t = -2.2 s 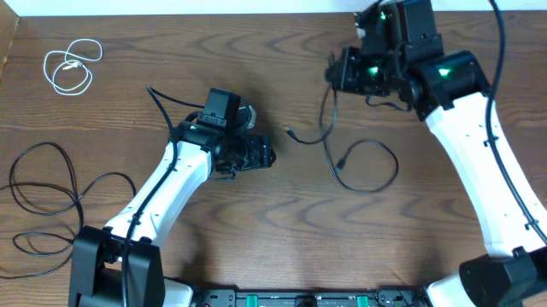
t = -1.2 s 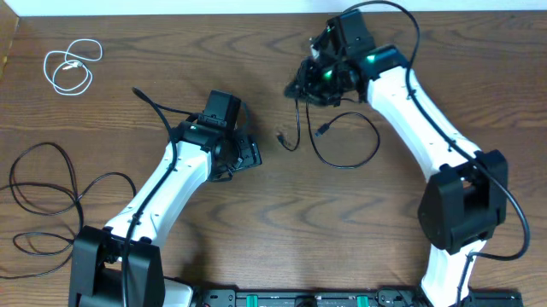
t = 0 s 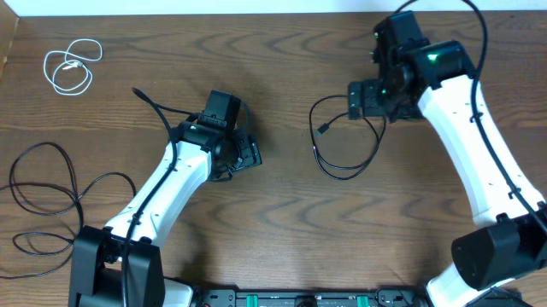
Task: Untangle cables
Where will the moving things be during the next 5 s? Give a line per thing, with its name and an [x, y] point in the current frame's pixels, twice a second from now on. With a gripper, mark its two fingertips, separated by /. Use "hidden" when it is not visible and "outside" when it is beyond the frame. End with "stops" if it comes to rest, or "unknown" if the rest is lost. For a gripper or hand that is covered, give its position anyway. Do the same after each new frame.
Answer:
short black USB cable: [348, 138] [348, 138] [348, 138] [348, 138] [348, 138] [348, 138] [340, 139] [310, 121] [312, 111] [314, 126] [298, 136]
robot's left gripper: [226, 166]/[255, 157] [226, 166]/[255, 157] [226, 165]/[255, 156] [226, 165]/[255, 156] [226, 165]/[255, 156] [226, 165]/[255, 156] [227, 164]/[256, 155] [238, 156]/[266, 148] [260, 148]/[284, 142] [252, 114]/[267, 95] [259, 99]/[257, 66]
robot's right gripper: [353, 109]/[399, 110] [319, 128]/[345, 124] [312, 130]/[328, 129] [304, 146]/[316, 145] [309, 140]/[313, 140] [305, 143]/[313, 142] [302, 144]/[302, 144] [298, 84]/[298, 84] [335, 86]/[335, 86] [320, 94]/[320, 94] [298, 109]/[298, 109]

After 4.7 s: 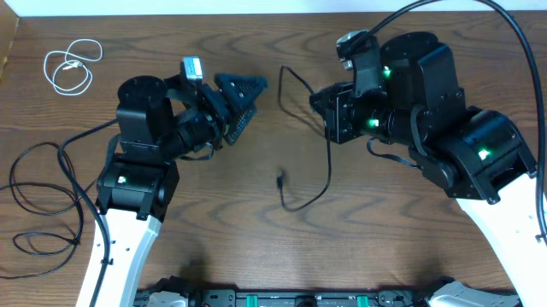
short black USB cable: [308, 136] [292, 136] [282, 152] [284, 147] [286, 143] [278, 143] [237, 133] [181, 117] [167, 114] [162, 92] [151, 69]
robot's left gripper: [255, 103]/[262, 77] [261, 97]/[256, 66] [262, 95]/[257, 70] [261, 90]/[258, 75] [260, 85]/[259, 81] [257, 83]/[257, 81] [215, 88]/[216, 86] [145, 71]/[146, 70] [148, 82]/[149, 81] [145, 27]/[146, 27] [134, 5]/[135, 4]
robot's right gripper: [310, 100]/[310, 100] [288, 113]/[288, 113] [276, 115]/[276, 115] [276, 110]/[276, 110] [277, 109]/[277, 109] [273, 114]/[283, 109] [269, 125]/[300, 111] [270, 124]/[302, 109] [270, 127]/[303, 112] [263, 127]/[295, 114] [263, 129]/[294, 117]

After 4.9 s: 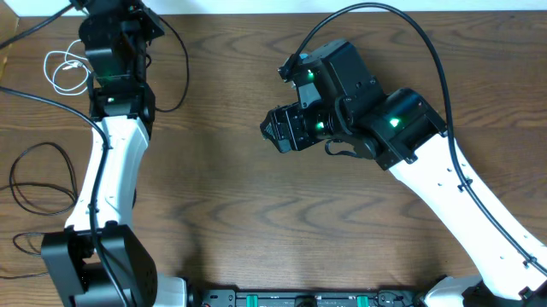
short black USB cable: [154, 64] [140, 89] [147, 90] [150, 90] [151, 92] [156, 92] [165, 90] [172, 88] stops
robot's left gripper: outside [156, 50]/[157, 50] [185, 51]/[186, 51] [182, 67]/[193, 68] [183, 74]/[213, 76] [165, 12]/[202, 13] [158, 51]/[189, 47] [163, 73]/[195, 70] [121, 102]/[161, 89] [99, 143]/[128, 118] [110, 132]/[115, 127]
robot's right gripper: [262, 128]/[294, 116] [266, 133]/[297, 121] [267, 129]/[298, 117] [267, 129]/[298, 118] [268, 130]/[299, 119] [269, 132]/[300, 120] [270, 133]/[301, 122] [270, 134]/[301, 122] stops

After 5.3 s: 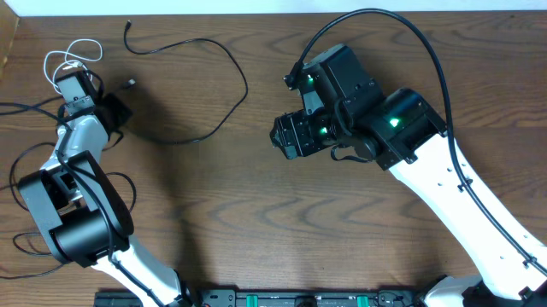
short black USB cable: [178, 87] [186, 75] [188, 79] [188, 80] [188, 80] [188, 80] [176, 78] [165, 77] stops
robot's left gripper: [116, 111]/[117, 110] [134, 71]/[136, 71] [120, 89]/[154, 84] [200, 92]/[226, 95] [212, 99]/[240, 108] [219, 114]/[239, 121] [215, 114]/[217, 115] [194, 109]/[199, 110] [173, 83]/[210, 86] [180, 90]/[221, 83] [169, 166]/[217, 170]
robot's right gripper: [272, 137]/[304, 125] [272, 136]/[304, 125] [272, 137]/[304, 125] [272, 137]/[304, 125] [273, 138]/[305, 127] [273, 139]/[305, 127] [273, 139]/[306, 128] [274, 140]/[307, 128] [271, 141]/[309, 128] [327, 136]/[375, 128] [403, 188]/[461, 178]

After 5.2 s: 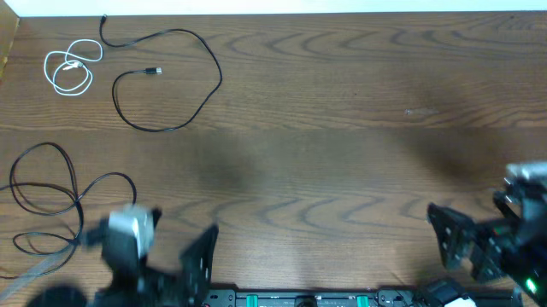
robot's left gripper: [162, 211]/[214, 225] [159, 246]/[213, 266] stops
robot's right gripper: [430, 206]/[491, 195] [421, 210]/[478, 203] [422, 211]/[479, 204] [422, 215]/[480, 208] [423, 218]/[480, 211] [438, 211]/[498, 213] [451, 213]/[512, 221] [464, 229]/[525, 242] [471, 220]/[533, 236] [439, 189]/[497, 192] [418, 177]/[473, 172]

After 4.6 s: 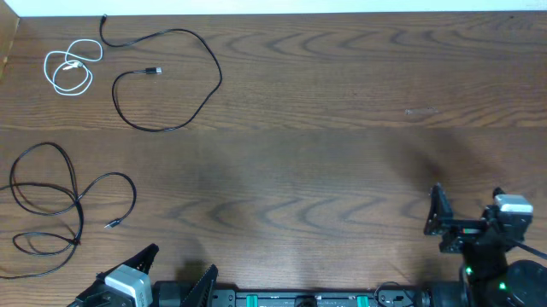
robot's left gripper: [158, 246]/[213, 266] [159, 246]/[213, 266] [159, 246]/[213, 266] [159, 246]/[213, 266] [159, 246]/[213, 266] [159, 246]/[213, 266] [159, 246]/[213, 266] [159, 246]/[213, 266] [159, 246]/[213, 266] [160, 248]/[214, 267] [162, 235]/[216, 257]
robot's right gripper: [435, 186]/[492, 188] [418, 174]/[472, 169] [413, 169]/[465, 164] [413, 170]/[463, 168] stops

